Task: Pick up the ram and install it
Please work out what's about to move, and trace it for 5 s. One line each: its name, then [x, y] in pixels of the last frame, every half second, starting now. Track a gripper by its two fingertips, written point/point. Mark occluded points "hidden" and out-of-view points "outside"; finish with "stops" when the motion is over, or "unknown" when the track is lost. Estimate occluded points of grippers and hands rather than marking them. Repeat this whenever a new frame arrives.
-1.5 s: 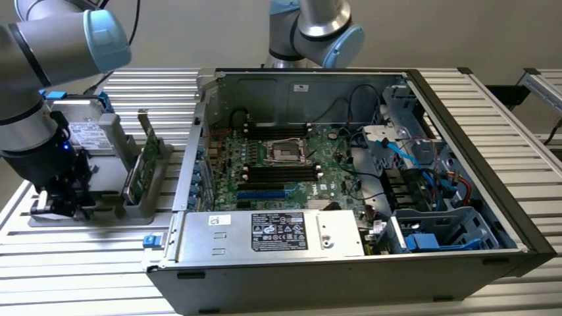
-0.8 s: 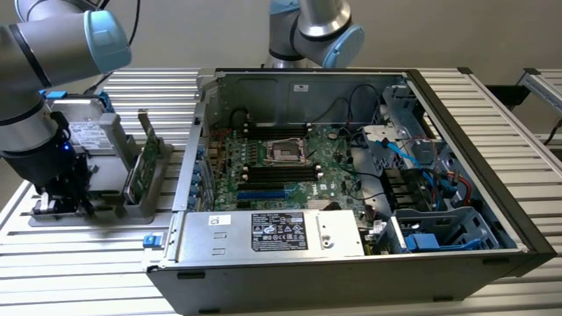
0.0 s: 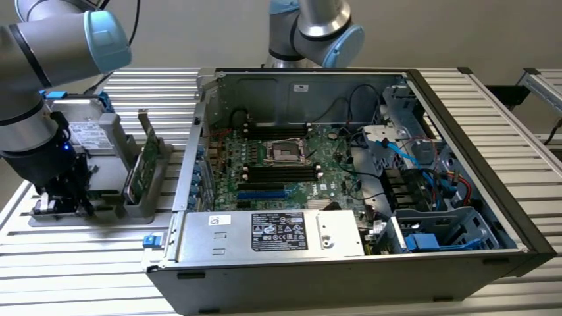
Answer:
green RAM stick: [69, 212] [68, 211] [68, 211] [67, 210] [66, 208] [65, 205] [63, 200] [61, 195] [59, 190] [58, 185] [57, 179]
gripper: [85, 212]/[84, 213] [85, 212]/[84, 213] [84, 210]/[83, 212] [83, 208]/[82, 210] [81, 206]/[80, 208] [79, 204]/[79, 205] [77, 200]/[76, 202] [74, 195]/[73, 197] [71, 190]/[70, 192] [69, 184]/[68, 186] [69, 178]/[68, 180]

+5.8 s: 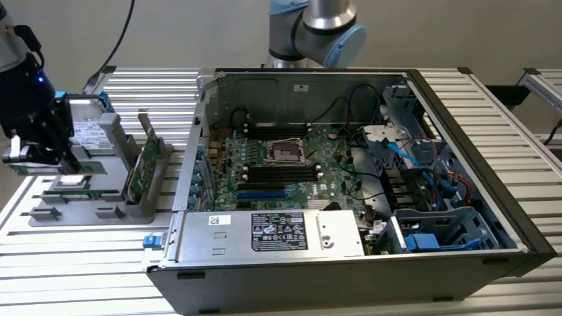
green RAM stick: [57, 169] [58, 162] [59, 156] [61, 149] [71, 143] [82, 138] [92, 132] [105, 127] [122, 124] [138, 121] [155, 119]
gripper: [71, 169]/[70, 170] [72, 162]/[71, 164] [74, 156]/[73, 158] [76, 149]/[75, 151] [81, 143]/[81, 144] [91, 137]/[90, 138] [104, 131]/[104, 133] [121, 126]/[120, 128] [137, 123]/[137, 125] [154, 121]/[153, 123] [170, 119]/[169, 121]

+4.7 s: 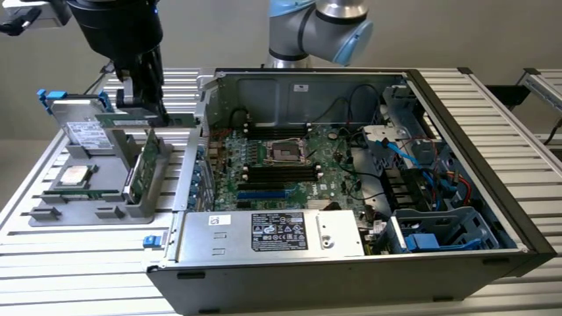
green RAM stick: [145, 120] [161, 119] [176, 117] [189, 117] [201, 116] [215, 116] [229, 116] [244, 115] [259, 113] [270, 111] [273, 109]
gripper: [160, 120]/[160, 122] [176, 118]/[176, 120] [192, 117]/[192, 119] [206, 117]/[206, 118] [216, 116]/[216, 118] [228, 116]/[228, 118] [241, 116]/[241, 118] [256, 115]/[256, 117] [278, 113]/[278, 114] [282, 112]/[282, 113] [284, 109]/[284, 111]

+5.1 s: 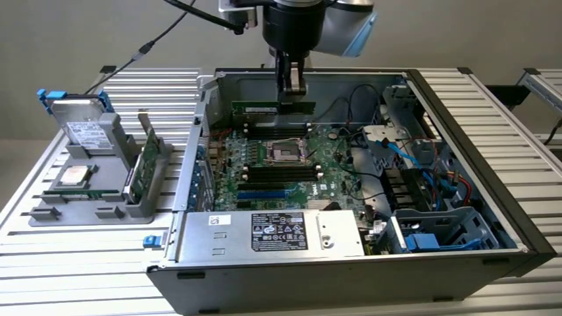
green RAM stick: [274, 108] [274, 104] [273, 101] [273, 101] [273, 101] [273, 102] [273, 105] [276, 108] [282, 112] [287, 116] [288, 120]
gripper: [284, 108]/[284, 110] [283, 103]/[283, 104] [283, 101]/[283, 102] [283, 101]/[283, 102] [283, 101]/[283, 102] [283, 101]/[283, 102] [283, 104]/[283, 105] [283, 109]/[283, 110] [285, 113]/[285, 114] [294, 116]/[295, 117] [301, 118]/[301, 120]

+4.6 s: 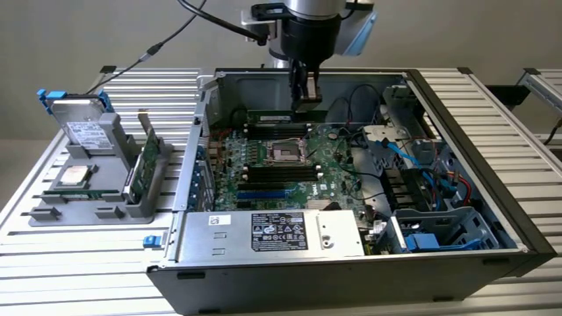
green RAM stick: [288, 117] [288, 120] [288, 124] [288, 128] [288, 132] [285, 135] [285, 140] [284, 145] [284, 150] [283, 154] [283, 158]
gripper: [296, 116]/[297, 118] [302, 119]/[302, 120] [303, 122]/[303, 124] [301, 127]/[301, 128] [298, 130]/[298, 132] [295, 134]/[295, 136] [294, 139]/[294, 141] [293, 145]/[294, 146] [293, 150]/[294, 151] [293, 154]/[293, 155] [293, 157]/[293, 159]

